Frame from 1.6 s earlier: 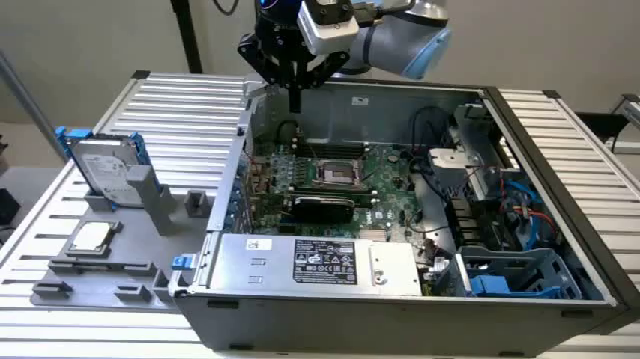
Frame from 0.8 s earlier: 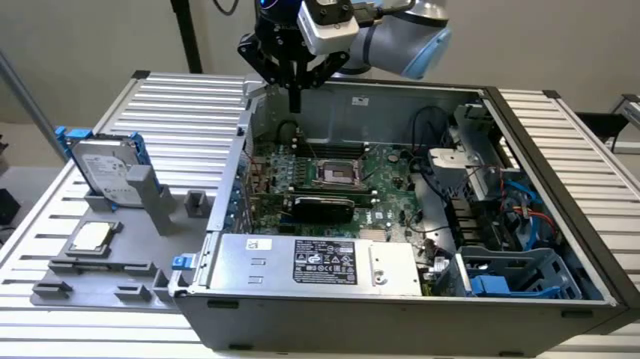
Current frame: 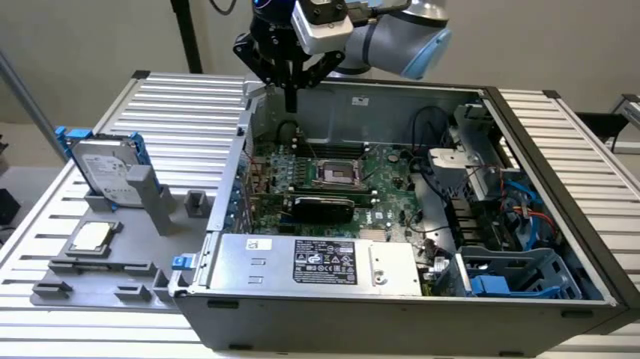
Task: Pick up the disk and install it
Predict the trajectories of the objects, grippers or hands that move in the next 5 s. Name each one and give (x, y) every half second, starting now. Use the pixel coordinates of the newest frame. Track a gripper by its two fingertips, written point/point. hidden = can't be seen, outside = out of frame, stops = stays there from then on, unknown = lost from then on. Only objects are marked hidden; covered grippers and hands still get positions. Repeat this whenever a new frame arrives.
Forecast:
gripper: (294, 107)/(294, 107) (277, 106)/(277, 106) (260, 104)/(260, 104) (244, 102)/(243, 102) (227, 99)/(227, 99) (211, 97)/(211, 97) (195, 96)/(195, 96) (179, 96)/(179, 96) (163, 97)/(162, 97) (146, 97)/(146, 97) (130, 98)/(129, 98)

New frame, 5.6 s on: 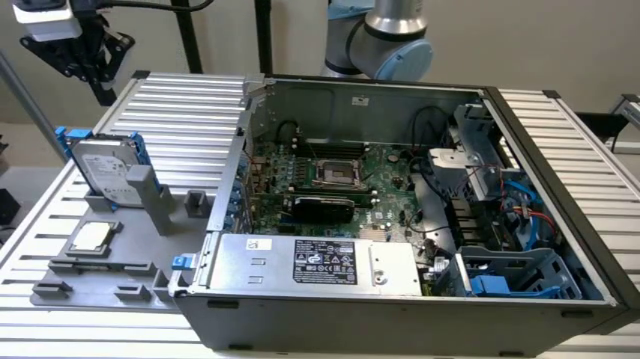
gripper: (110, 100)/(110, 100) (94, 101)/(94, 101) (77, 101)/(77, 101) (65, 102)/(65, 102) (63, 105)/(63, 105) (63, 105)/(63, 105) (63, 105)/(63, 105) (64, 105)/(64, 105) (68, 105)/(68, 105) stops

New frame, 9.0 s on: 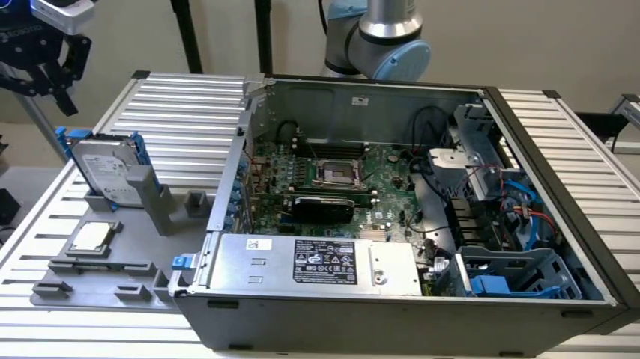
gripper: (72, 109)/(71, 109) (72, 109)/(71, 109) (72, 109)/(71, 109) (72, 109)/(71, 109) (72, 109)/(71, 109) (72, 109)/(72, 109) (71, 109)/(71, 110) (69, 110)/(69, 111) (66, 113)/(66, 114) (69, 116)/(67, 118) (79, 113)/(67, 124)

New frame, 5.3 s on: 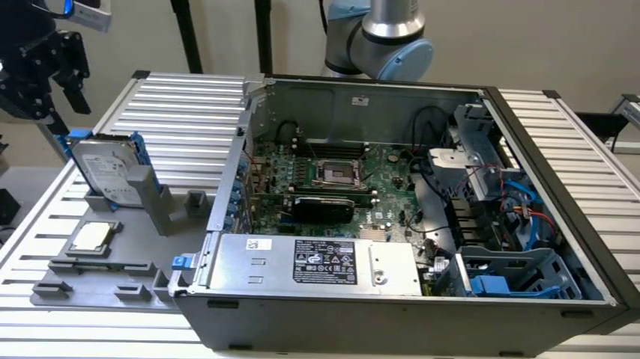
gripper: (82, 111)/(66, 128) (86, 113)/(67, 133) (89, 115)/(72, 135) (91, 118)/(75, 138) (92, 123)/(76, 142) (91, 127)/(75, 147) (89, 132)/(73, 152) (92, 136)/(77, 156) (93, 138)/(79, 158) stops

